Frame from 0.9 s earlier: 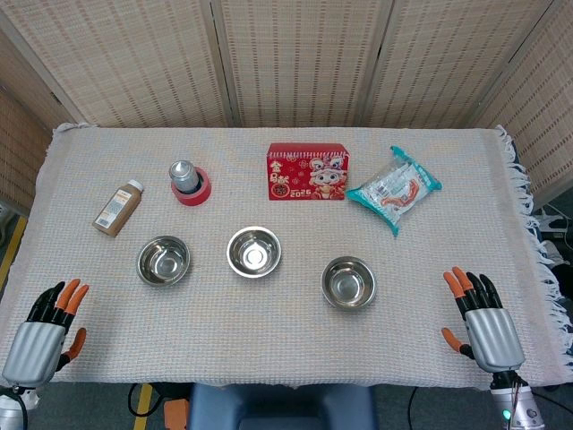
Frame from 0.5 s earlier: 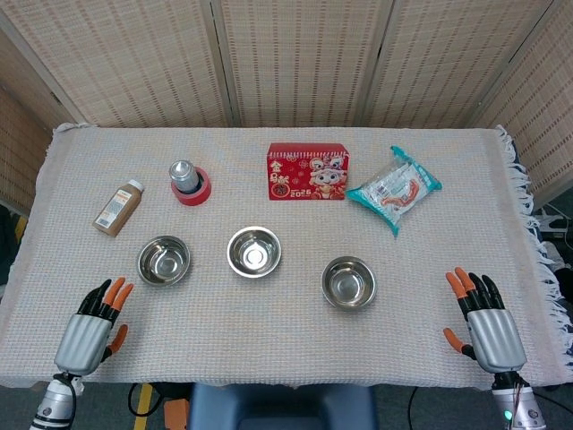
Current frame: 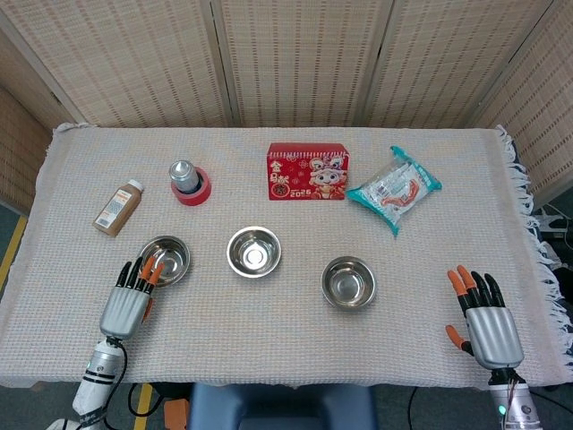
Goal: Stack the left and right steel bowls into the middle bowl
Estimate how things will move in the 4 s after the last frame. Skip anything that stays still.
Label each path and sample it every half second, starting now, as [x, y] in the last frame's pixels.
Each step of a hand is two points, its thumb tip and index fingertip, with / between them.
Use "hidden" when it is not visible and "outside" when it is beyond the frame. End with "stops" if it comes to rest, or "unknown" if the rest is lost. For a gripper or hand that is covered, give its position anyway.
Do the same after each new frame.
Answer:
steel bowl: [163, 261] [162, 258] [198, 242] [247, 248] [253, 250] stops
steel bowl: [348, 282] [348, 282] [348, 282] [348, 282] [348, 282] [348, 282] [332, 277] [277, 259] [256, 249]
left robot hand: [150, 300]/[162, 264] [158, 283]/[157, 245] [190, 267]/[190, 234] [226, 273]/[234, 241] [196, 293]/[208, 259] [153, 301]/[161, 264] [122, 300]/[125, 262] [107, 296]/[107, 258] [93, 294]/[90, 255]
right robot hand: [448, 326]/[449, 271] [447, 328]/[449, 273] [452, 328]/[455, 272] [454, 325]/[459, 270] [424, 326]/[418, 273] [375, 319]/[362, 269] [337, 300]/[327, 260] [288, 281]/[275, 240] [265, 271]/[252, 231]

